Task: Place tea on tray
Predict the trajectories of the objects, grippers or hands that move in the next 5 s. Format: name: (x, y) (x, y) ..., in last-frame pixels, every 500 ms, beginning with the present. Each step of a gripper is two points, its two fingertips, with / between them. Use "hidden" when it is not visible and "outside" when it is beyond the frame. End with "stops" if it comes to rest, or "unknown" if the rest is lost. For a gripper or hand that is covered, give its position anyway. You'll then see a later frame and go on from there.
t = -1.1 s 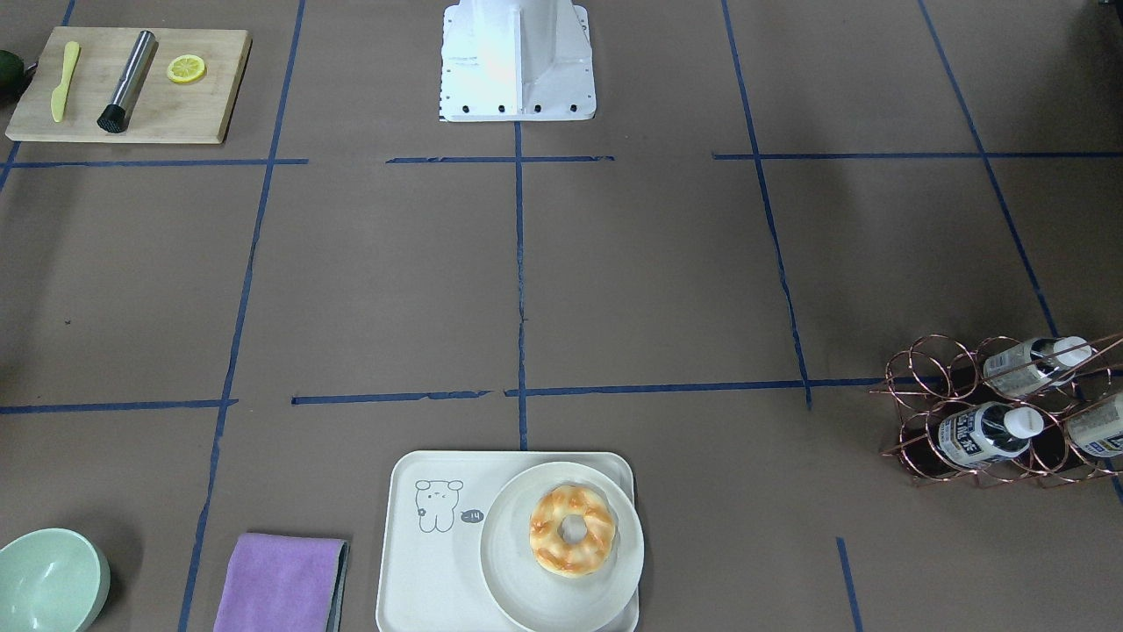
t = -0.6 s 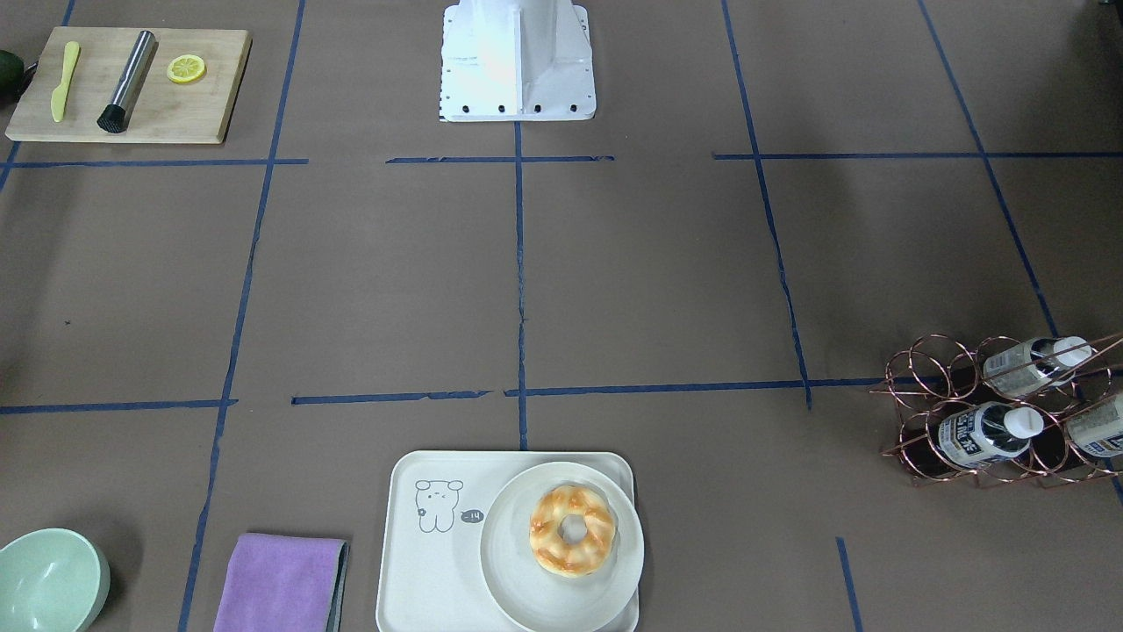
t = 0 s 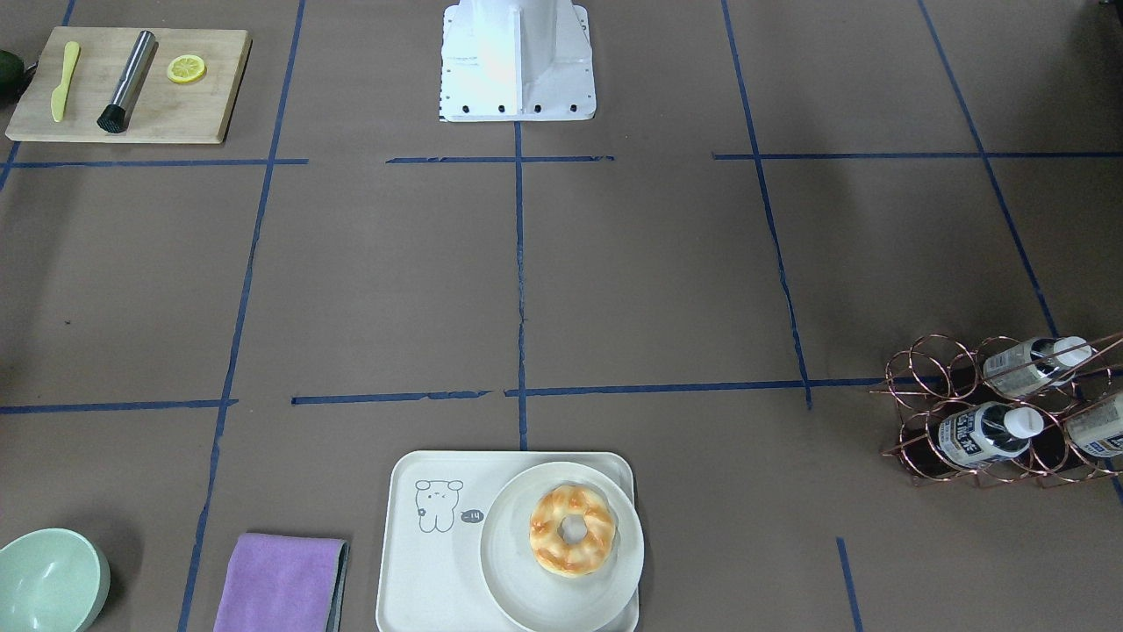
robot's left gripper: outside outside outside outside outside outside/(1090, 225) outside/(1074, 269) outside/(1064, 322) outside/(1050, 345) (1109, 358)/(1042, 353) (1101, 366)/(1043, 362)

